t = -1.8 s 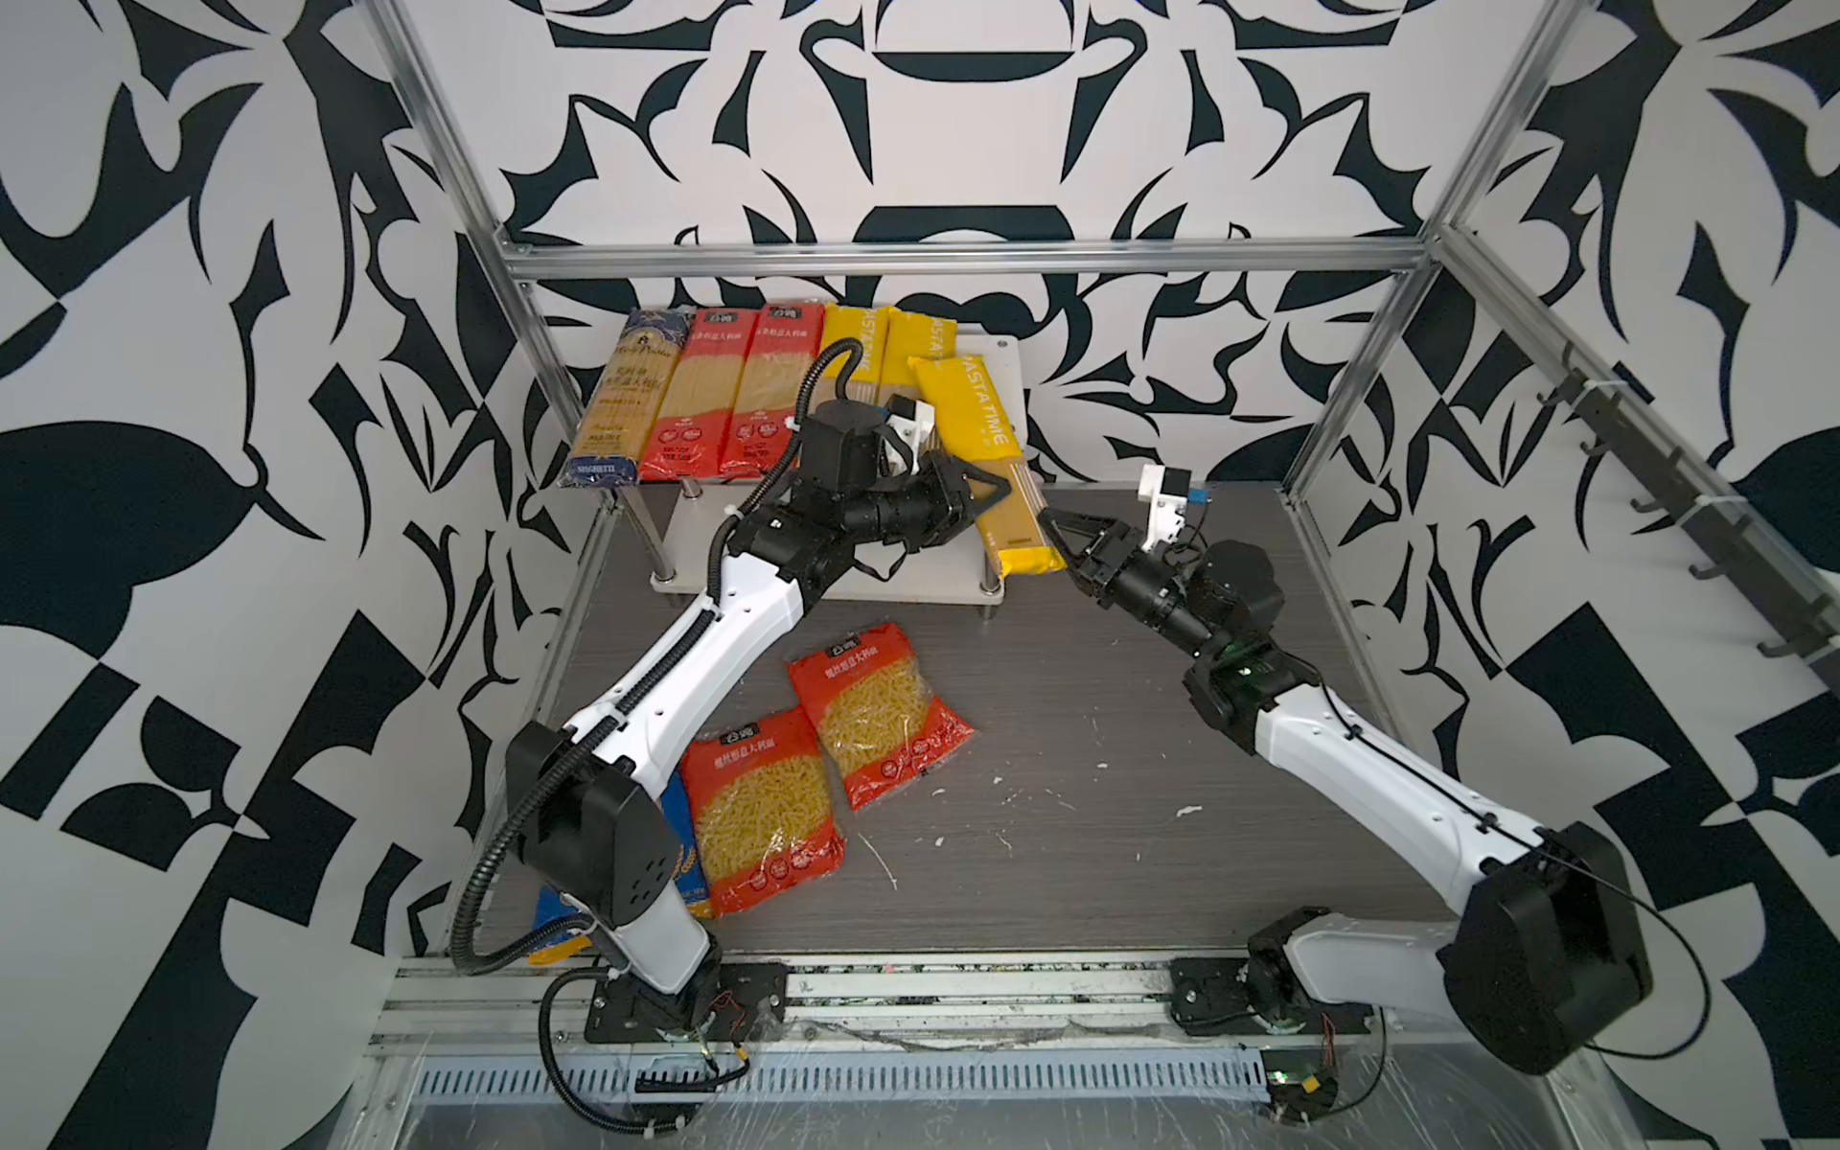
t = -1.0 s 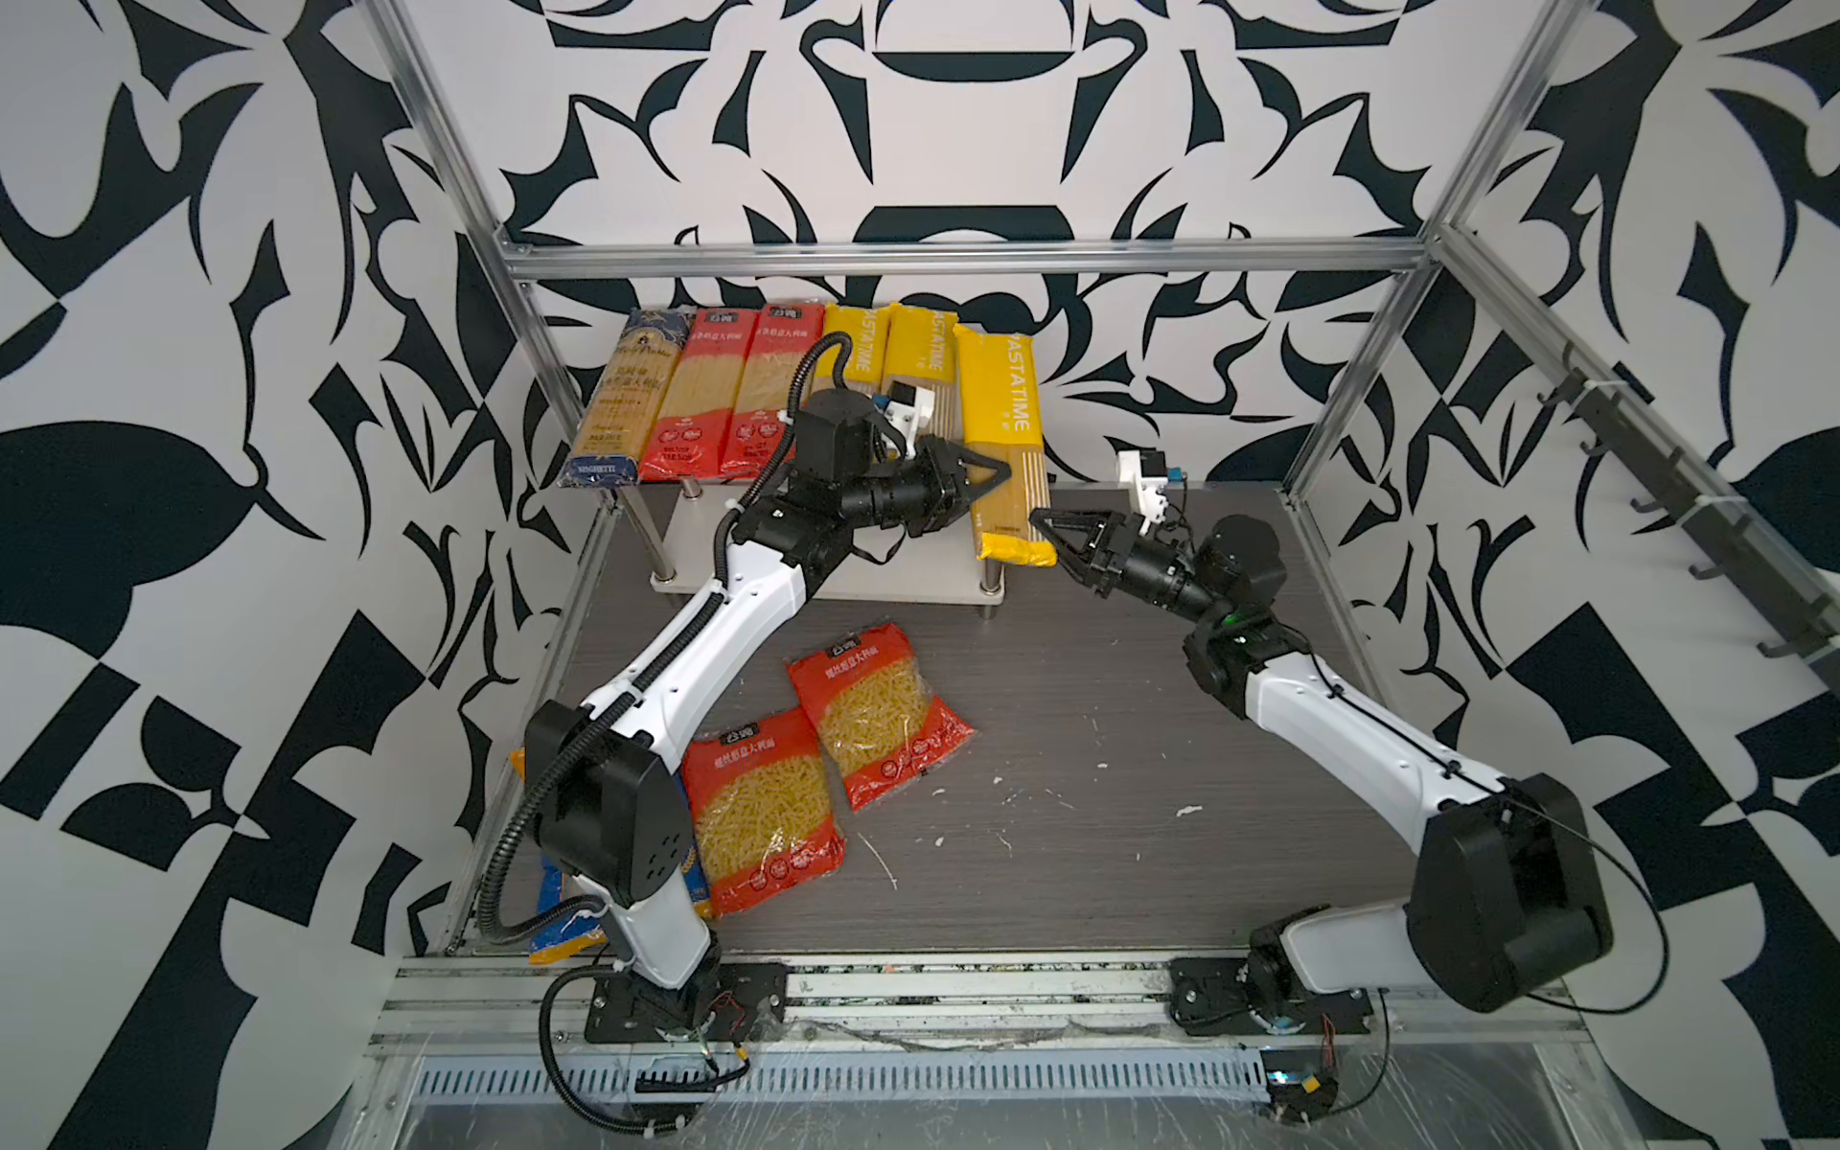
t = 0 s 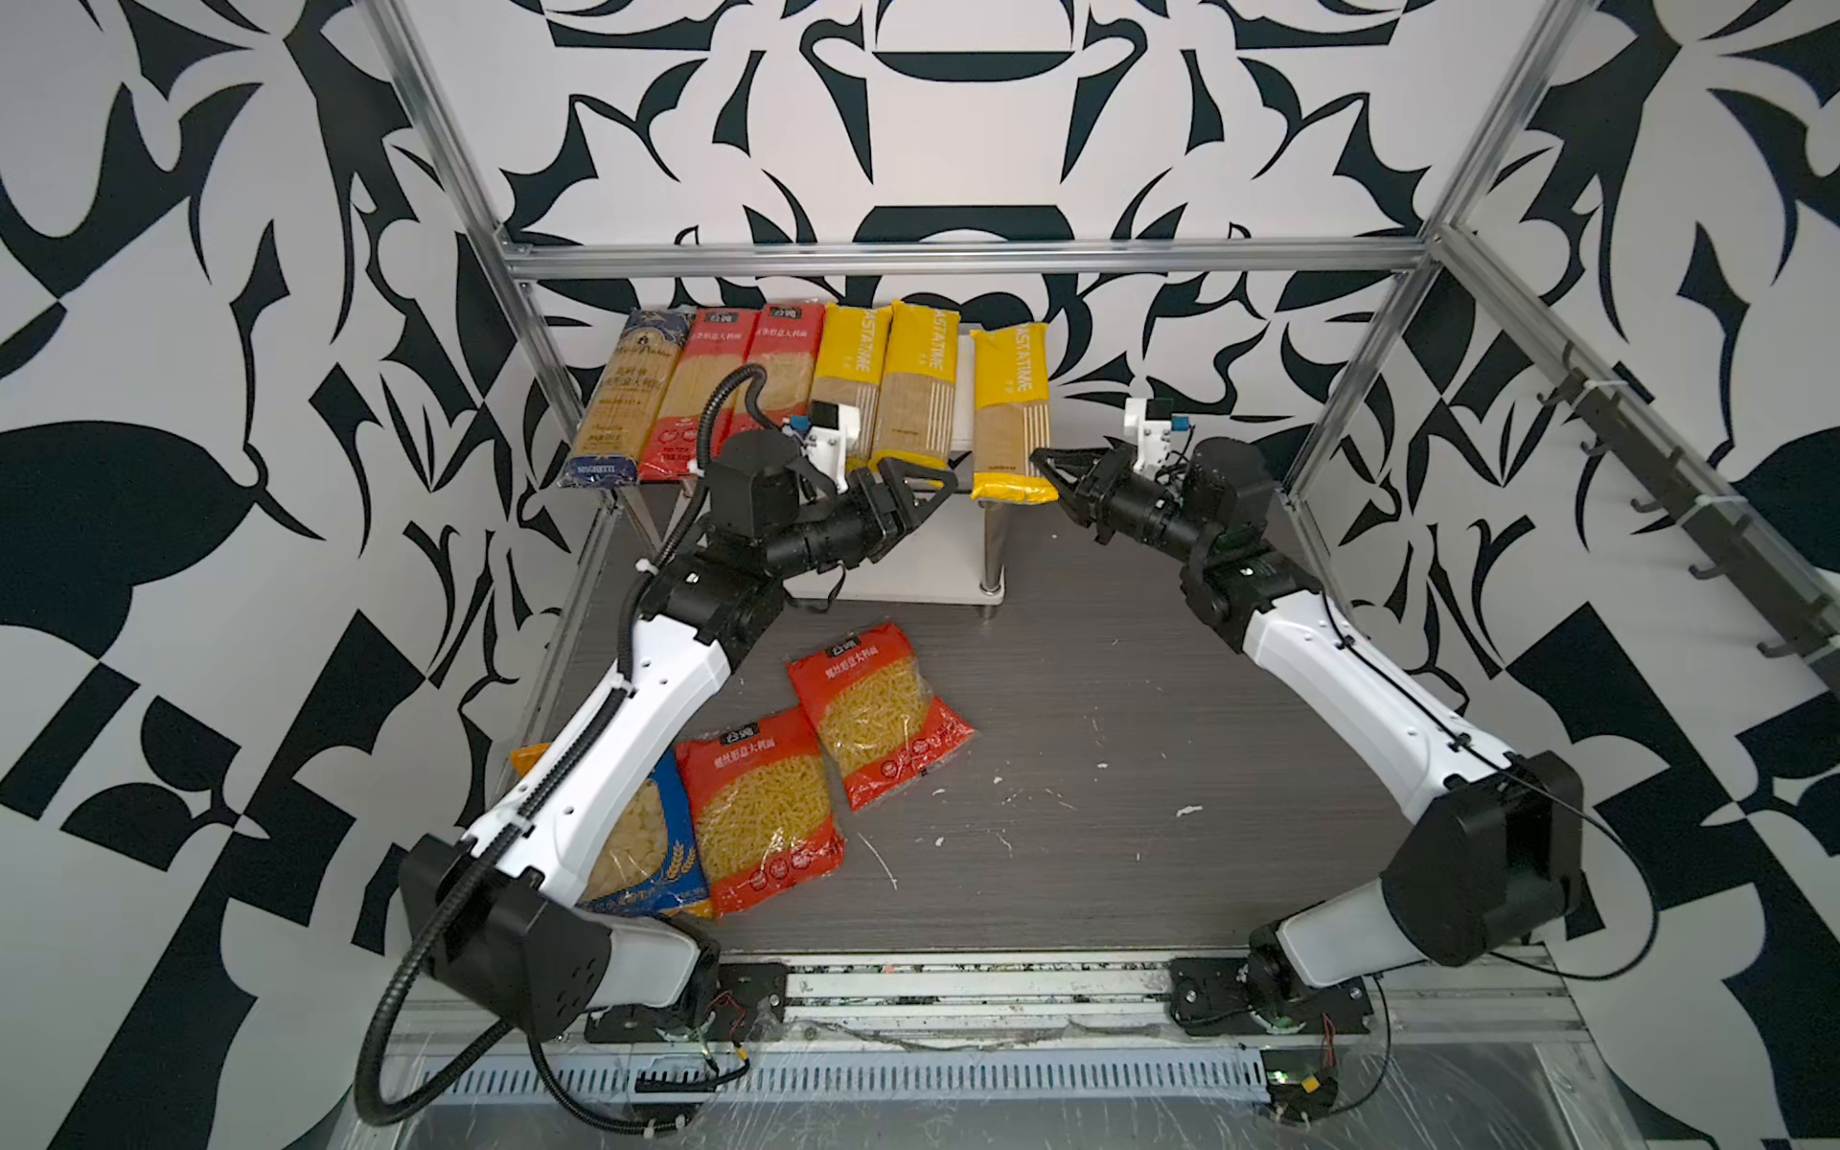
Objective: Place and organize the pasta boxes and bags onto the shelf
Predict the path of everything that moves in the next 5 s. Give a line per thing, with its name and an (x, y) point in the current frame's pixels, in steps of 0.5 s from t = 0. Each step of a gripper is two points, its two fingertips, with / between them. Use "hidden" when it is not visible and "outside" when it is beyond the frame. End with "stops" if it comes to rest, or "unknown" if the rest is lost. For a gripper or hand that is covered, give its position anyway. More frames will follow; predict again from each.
red short-pasta bag: (877, 710) (877, 710) (877, 710) (877, 710) (877, 710) (877, 710) (872, 710) (910, 731) (950, 750) stops
robot's left gripper: (926, 504)/(954, 480) (905, 608)/(938, 587) (907, 610)/(941, 590) (900, 643)/(934, 622) (855, 708)/(895, 686) (823, 757)/(868, 730) (827, 752)/(872, 725) (829, 748)/(874, 722) (841, 742)/(885, 717) (858, 762)/(903, 739) (906, 777)/(947, 760)
robot's right gripper: (1035, 457)/(1036, 459) (1012, 440)/(1013, 443) (1001, 430)/(1008, 445) (1024, 460)/(1038, 487) (993, 679)/(1017, 696) (948, 719)/(985, 721) (940, 730)/(953, 730) (984, 750)/(984, 750) (1030, 797)/(1048, 800) (1014, 768)/(1059, 776) (971, 760)/(1011, 762)

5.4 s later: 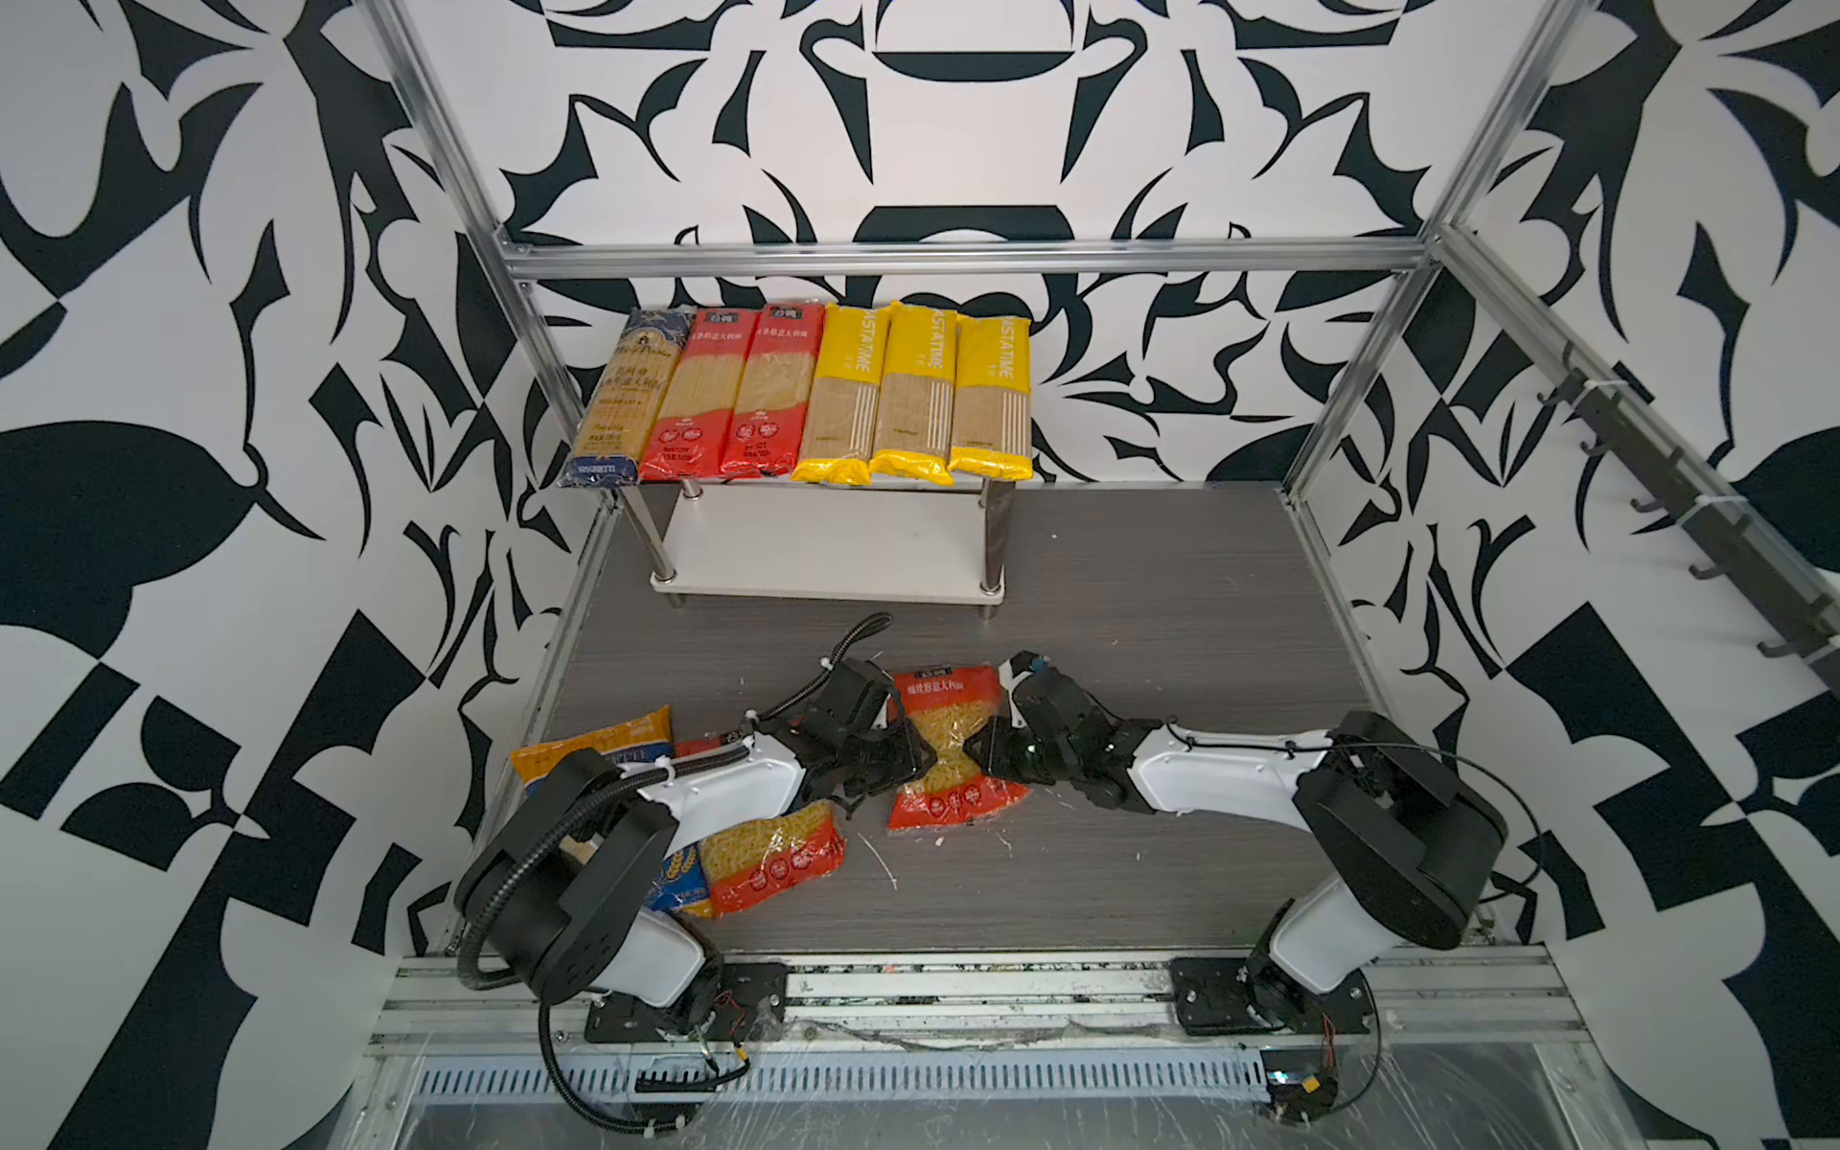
red short-pasta bag: (952, 747) (894, 696) (843, 634) (818, 587) (788, 574) (771, 556) (762, 541) (760, 539) (754, 539) (744, 531) (742, 527)
robot's left gripper: (916, 766)/(938, 759) (870, 732)/(881, 728) (814, 642)/(826, 639) (773, 576)/(806, 564) (749, 622)/(788, 601) (762, 670)/(801, 634) (750, 667)/(773, 623) (824, 604)/(850, 570) (846, 565)/(867, 533) (817, 534)/(835, 501) (798, 561)/(823, 526)
robot's right gripper: (966, 750)/(974, 752) (916, 722)/(917, 723) (864, 632)/(865, 632) (835, 580)/(837, 580) (811, 567)/(812, 568) (774, 530)/(789, 534) (820, 559)/(849, 569) (864, 622)/(888, 631) (873, 674)/(895, 682) (870, 684)/(891, 693) (841, 741)/(866, 745)

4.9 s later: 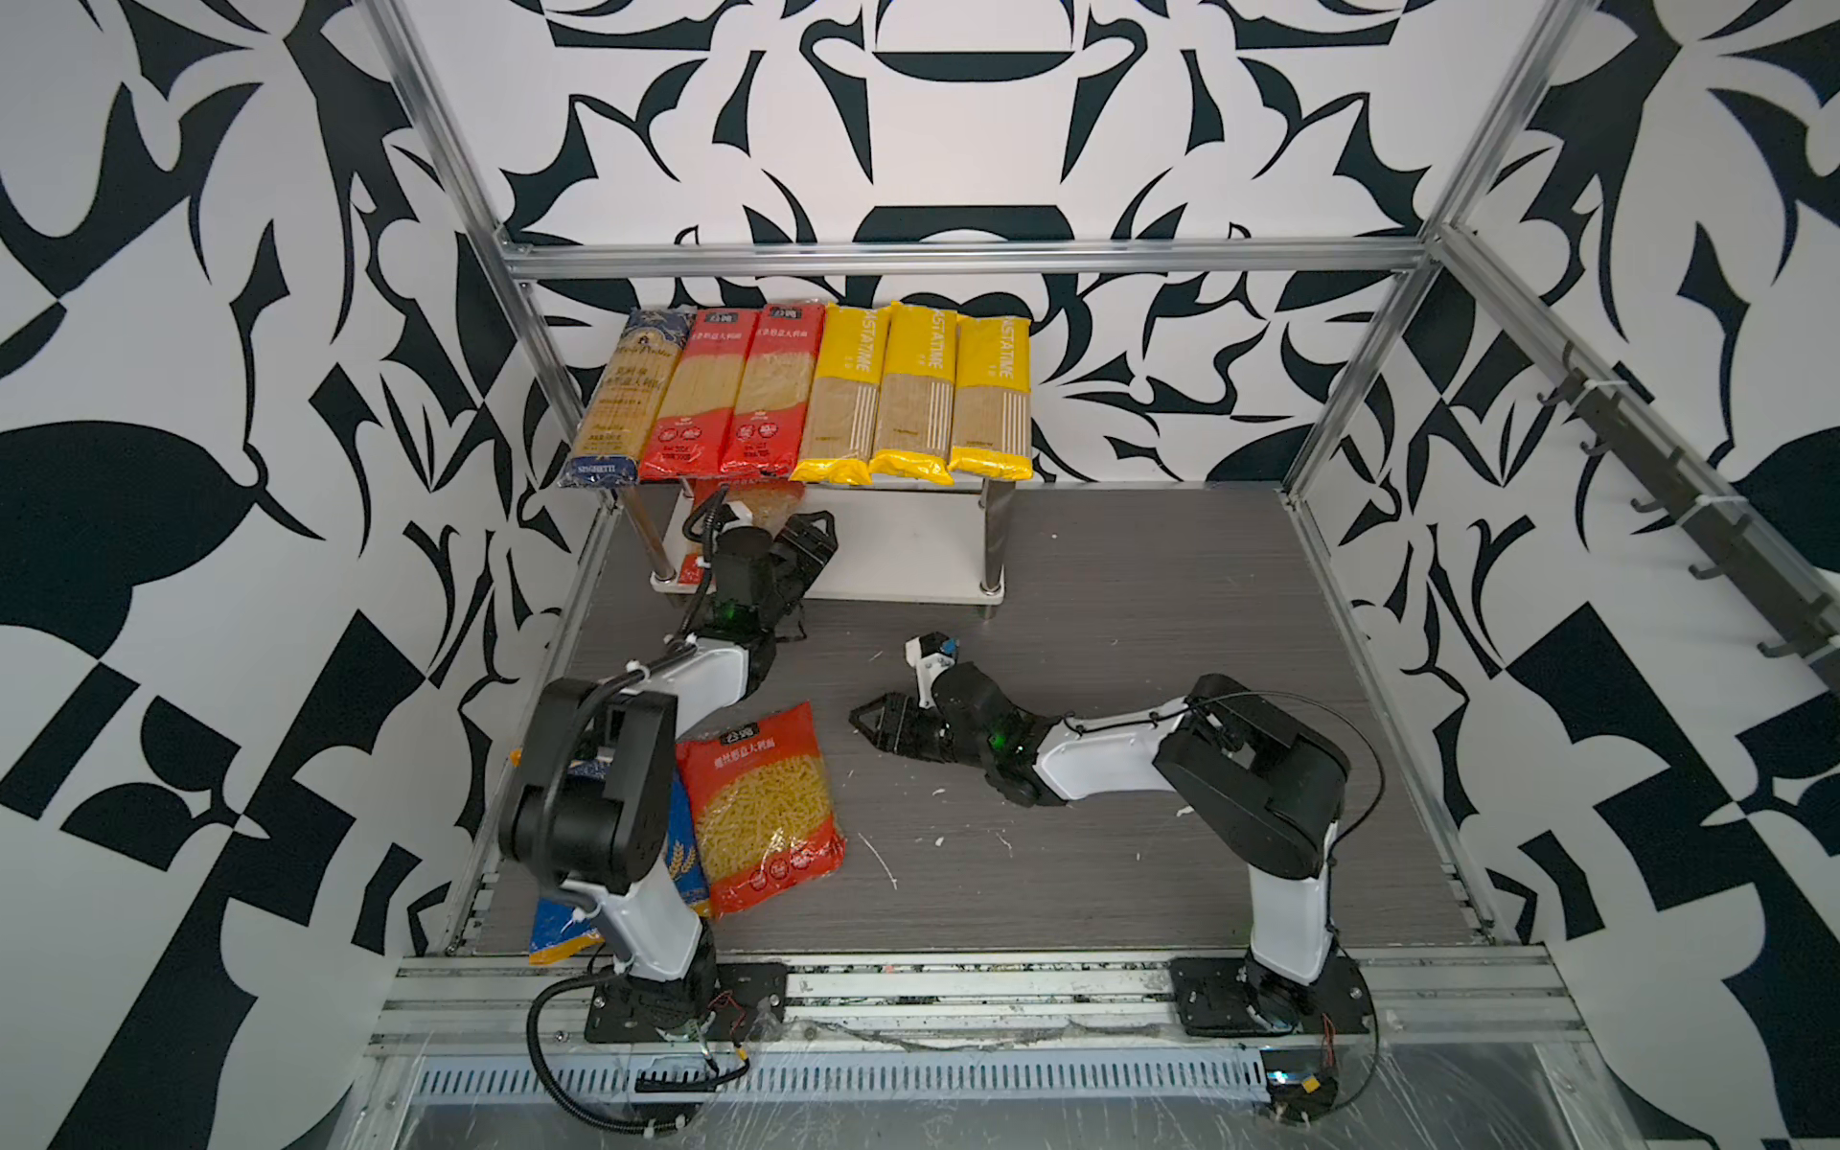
red short-pasta bag: (762, 808) (762, 808) (753, 808) (812, 785) (871, 765) (903, 768) (903, 768) (904, 763) (907, 741) (912, 703) (911, 710)
robot's left gripper: (804, 549)/(827, 514) (778, 603)/(808, 568) (759, 645)/(795, 612) (759, 658)/(796, 625) (763, 661)/(801, 628) (784, 691)/(825, 661) (818, 738)/(856, 709) (853, 728)/(888, 706) (865, 713)/(880, 704) (871, 656)/(881, 654) (876, 675)/(880, 675)
robot's right gripper: (851, 717)/(875, 723) (810, 782)/(840, 781) (789, 810)/(815, 807) (817, 793)/(821, 792) (937, 763)/(938, 763) (955, 768)/(977, 773) (961, 726)/(988, 736) (939, 705)/(958, 712) (943, 696)/(943, 696) (945, 629)/(946, 629) (933, 652)/(936, 652)

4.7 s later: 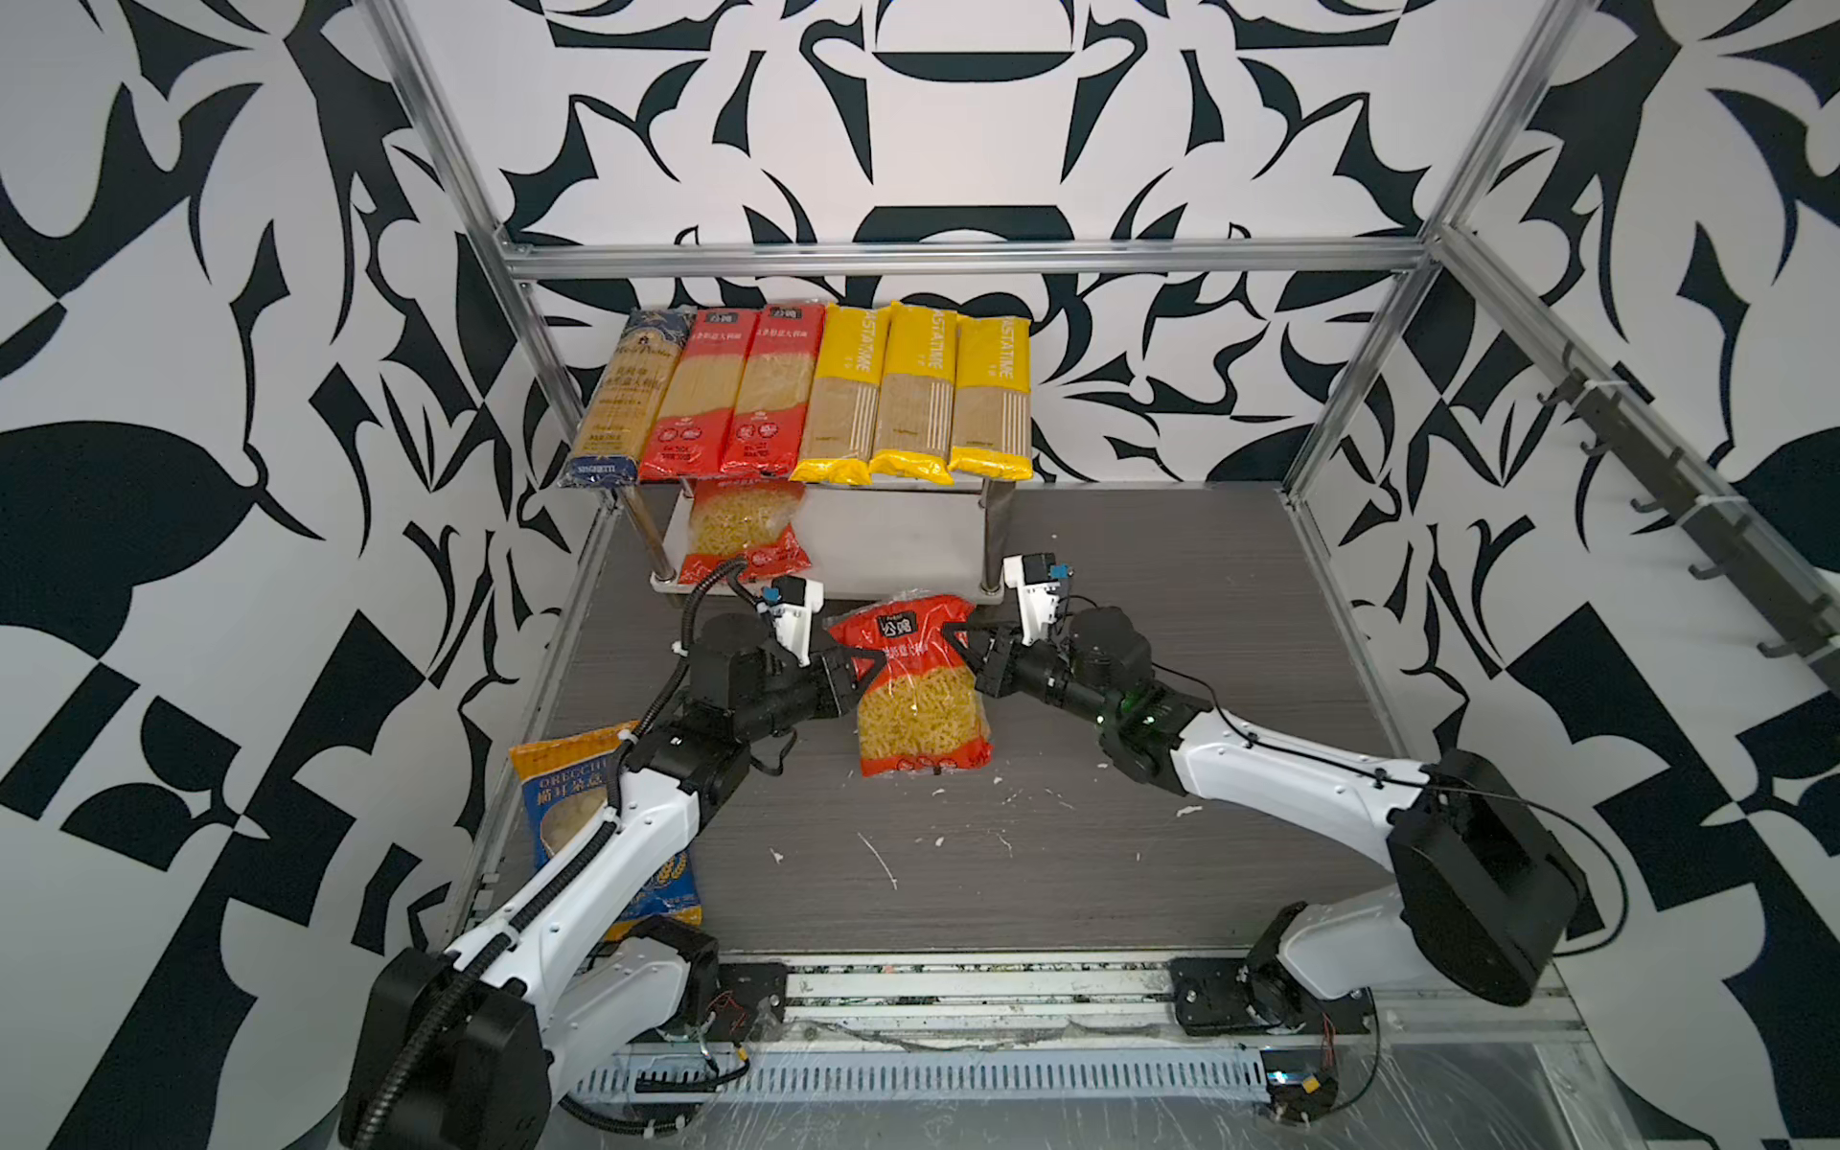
red short-pasta bag: (914, 684) (908, 734) (904, 753) (902, 753) (900, 751) (897, 738) (893, 667) (873, 597) (856, 553) (848, 539) (843, 538)
robot's left gripper: (879, 659)/(886, 658) (872, 687)/(876, 686) (827, 691)/(862, 676) (819, 779)/(866, 757) (856, 774)/(872, 767) (863, 748)/(872, 745) (861, 676)/(869, 674) (846, 593)/(854, 593) (831, 561)/(839, 559) (808, 555)/(844, 547) (777, 587)/(817, 578)
robot's right gripper: (942, 633)/(943, 633) (927, 671)/(940, 672) (953, 731)/(981, 736) (942, 792)/(978, 794) (920, 784)/(935, 784) (914, 773)/(922, 774) (899, 705)/(903, 705) (883, 613)/(885, 613) (867, 572)/(868, 572) (873, 555)/(874, 555) (865, 547)/(866, 547)

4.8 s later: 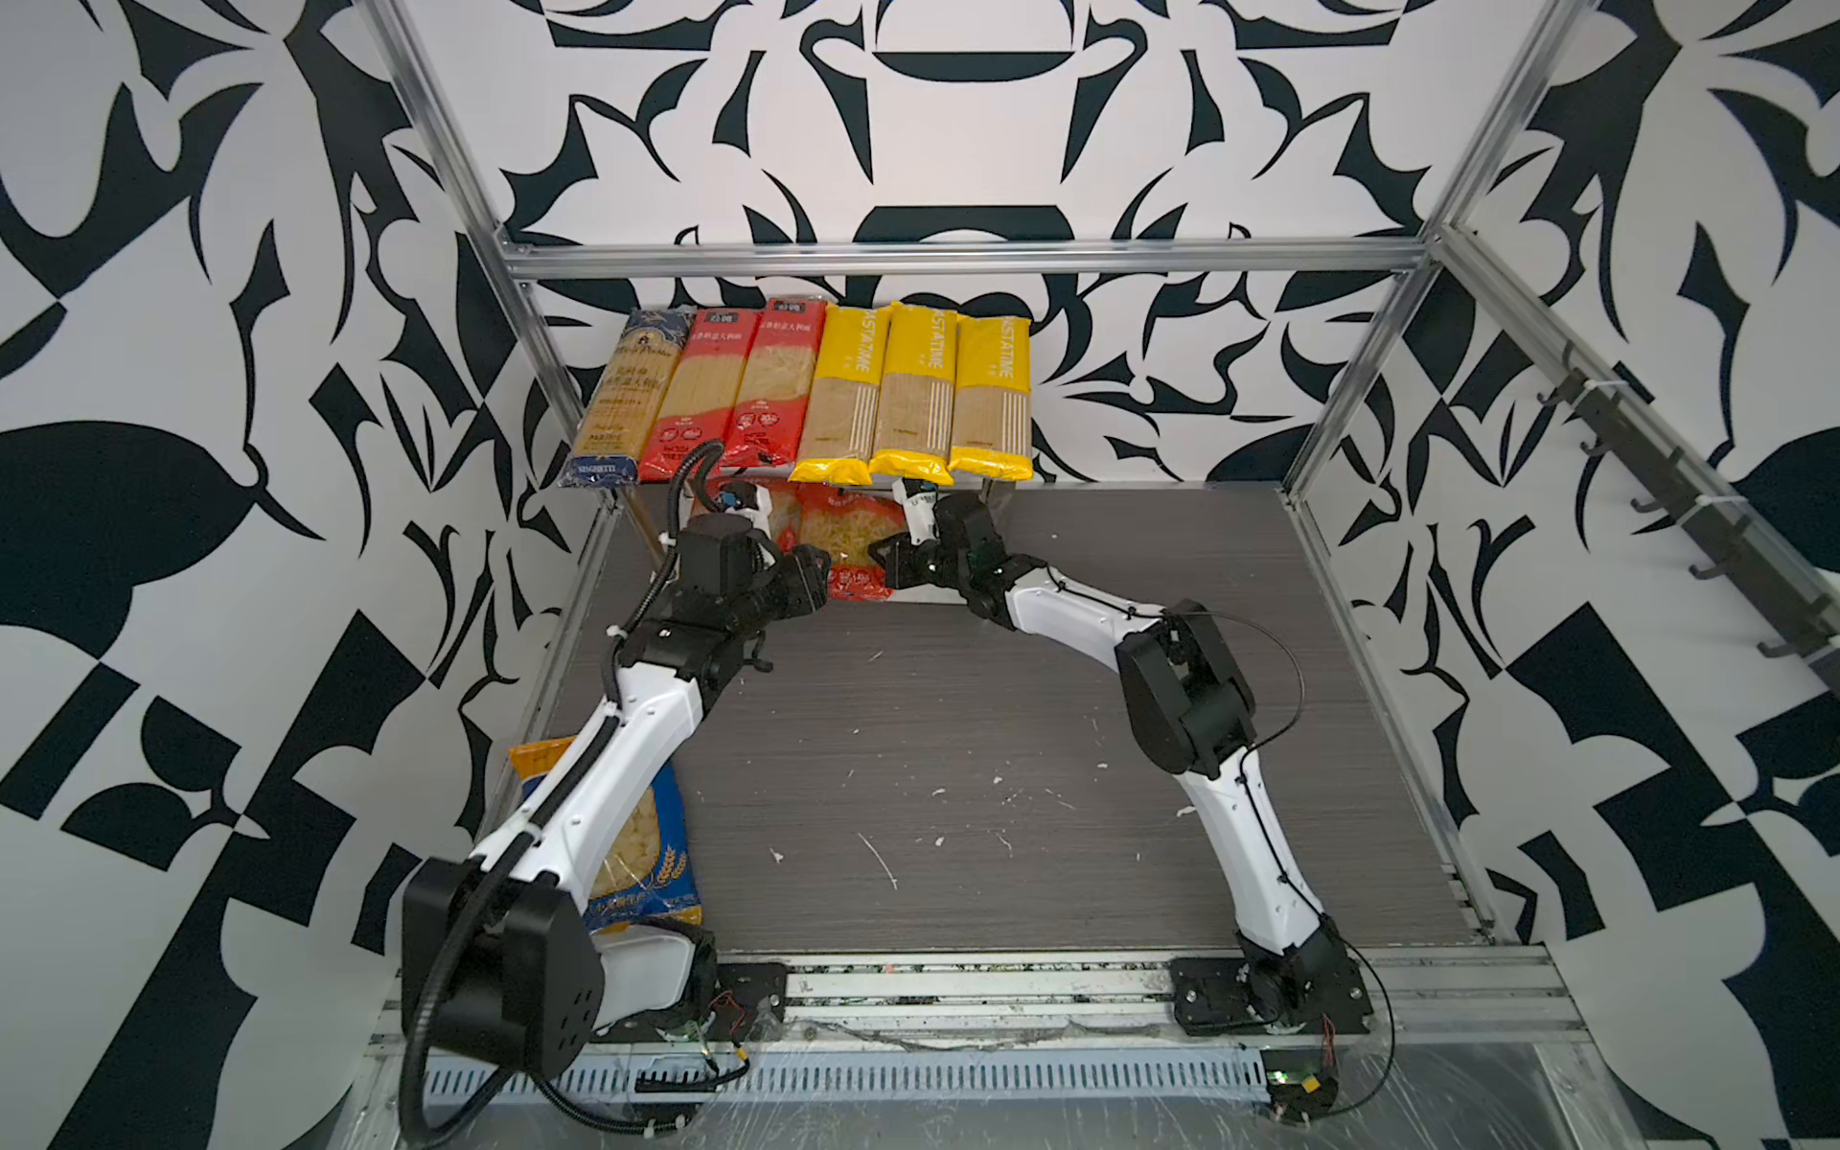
blue orecchiette bag: (607, 831) (607, 831) (607, 831) (607, 831) (607, 831) (607, 831) (607, 831) (603, 831) (617, 831) (705, 814) (810, 794)
robot's left gripper: (788, 565)/(828, 557) (768, 603)/(809, 593) (768, 614)/(809, 603) (769, 623)/(809, 611) (792, 657)/(832, 646) (754, 703)/(806, 687) (716, 687)/(772, 661) (725, 665)/(780, 640) (726, 664)/(781, 641) (731, 664)/(784, 641) (771, 687)/(818, 663)
robot's right gripper: (871, 549)/(872, 549) (849, 541)/(850, 540) (849, 550)/(851, 550) (856, 564)/(880, 560) (850, 618)/(873, 615) (759, 762)/(783, 758) (681, 807)/(708, 806) (636, 813)/(652, 814) (653, 813)/(655, 813) (759, 792)/(760, 793) (917, 743)/(920, 744)

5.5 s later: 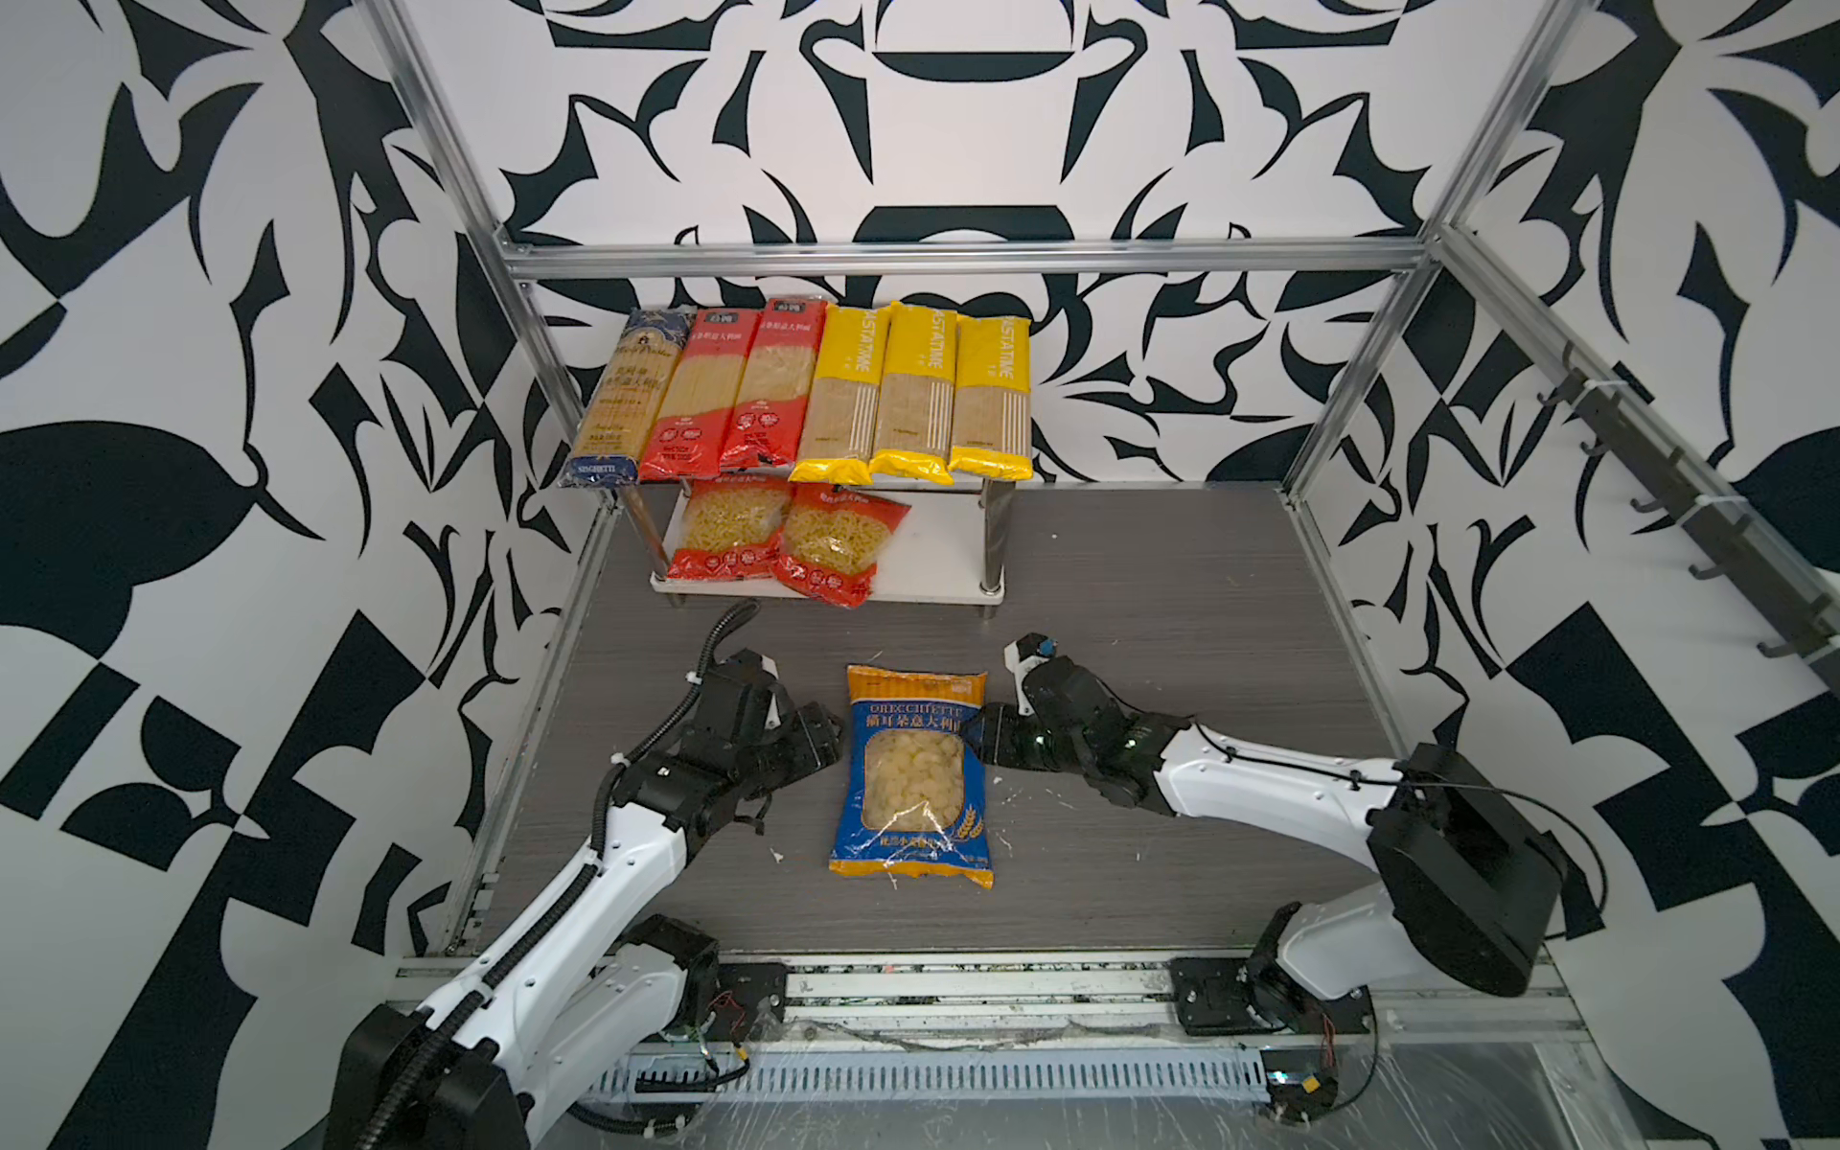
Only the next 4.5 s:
blue orecchiette bag: (914, 773) (914, 773) (914, 773) (914, 767) (913, 735) (912, 704) (912, 672) (914, 650) (899, 649) (886, 587)
robot's left gripper: (799, 750)/(846, 728) (832, 794)/(874, 770) (850, 799)/(890, 776) (861, 807)/(902, 786) (880, 790)/(900, 781) (883, 750)/(894, 747) (889, 693)/(896, 696) (892, 677)/(894, 678) (883, 670)/(884, 671) (863, 599)/(865, 599)
robot's right gripper: (961, 731)/(989, 735) (946, 750)/(974, 757) (960, 755)/(990, 762) (945, 776)/(975, 781) (949, 768)/(958, 770) (944, 733)/(952, 733) (941, 671)/(948, 667) (942, 659)/(950, 654) (924, 644)/(930, 641) (910, 584)/(916, 582)

